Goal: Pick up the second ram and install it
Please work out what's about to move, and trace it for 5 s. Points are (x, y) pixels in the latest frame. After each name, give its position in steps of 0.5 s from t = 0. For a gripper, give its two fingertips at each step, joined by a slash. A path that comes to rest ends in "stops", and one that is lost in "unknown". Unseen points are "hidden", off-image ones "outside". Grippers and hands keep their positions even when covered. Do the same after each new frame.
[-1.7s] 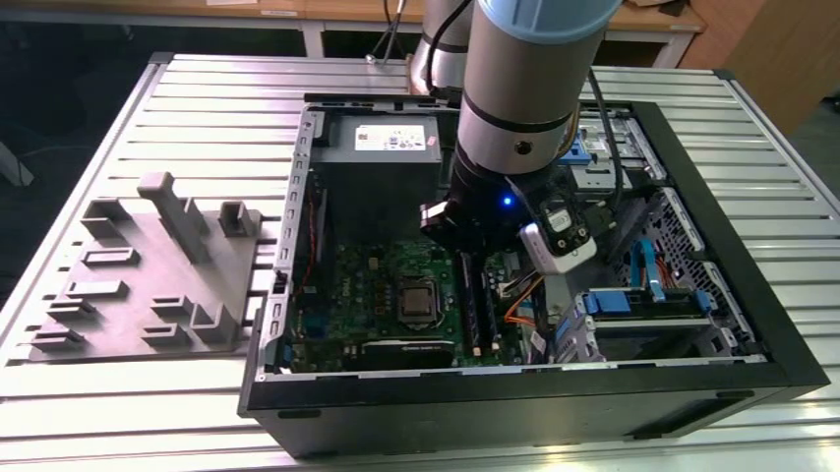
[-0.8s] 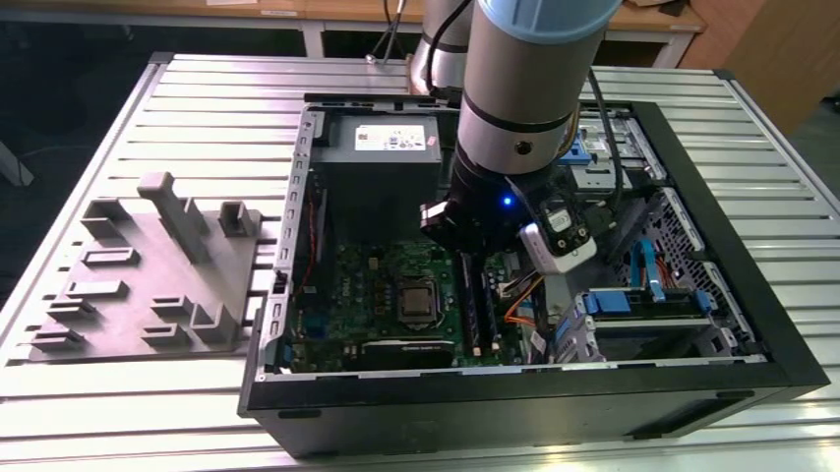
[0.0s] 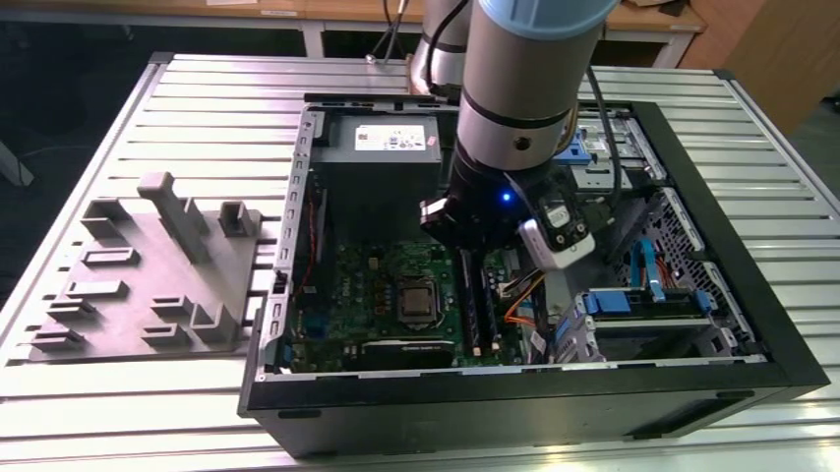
gripper: (475, 262)/(475, 262) (474, 256)/(474, 256) (473, 251)/(473, 251) (473, 251)/(473, 251) (472, 249)/(472, 249) (474, 250)/(474, 250) (474, 249)/(474, 249) (472, 244)/(472, 244) stops

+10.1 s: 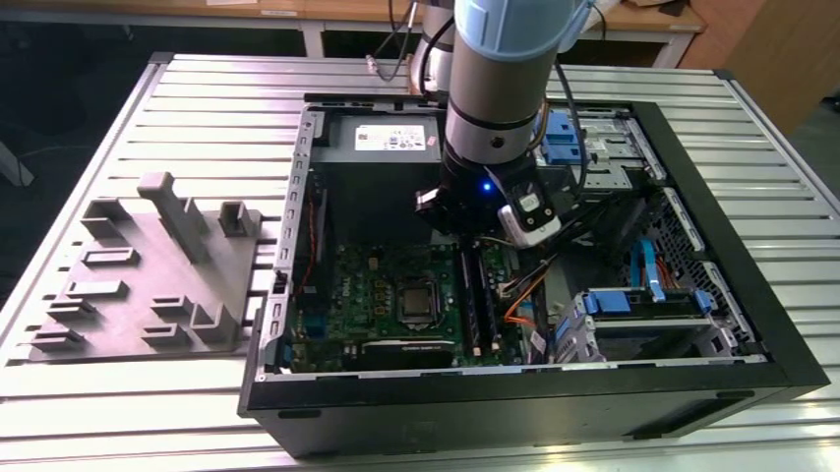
gripper: (464, 246)/(464, 246) (465, 241)/(465, 241) (466, 238)/(466, 238) (466, 239)/(466, 239) (467, 242)/(467, 242) (468, 248)/(467, 248) (469, 256)/(468, 256) (470, 265)/(470, 265) (472, 276)/(471, 276) (473, 288)/(473, 288) (475, 298)/(475, 298)

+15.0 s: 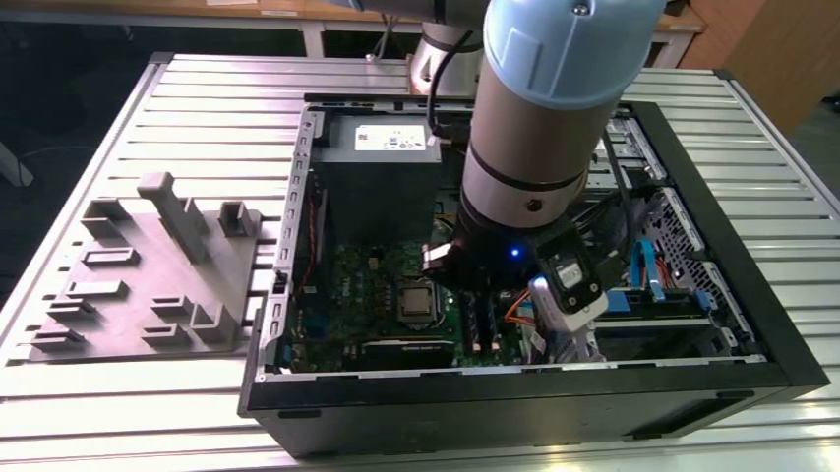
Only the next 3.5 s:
gripper: (478, 300)/(478, 300) (477, 293)/(477, 293) (476, 285)/(476, 285) (475, 278)/(475, 278) stops

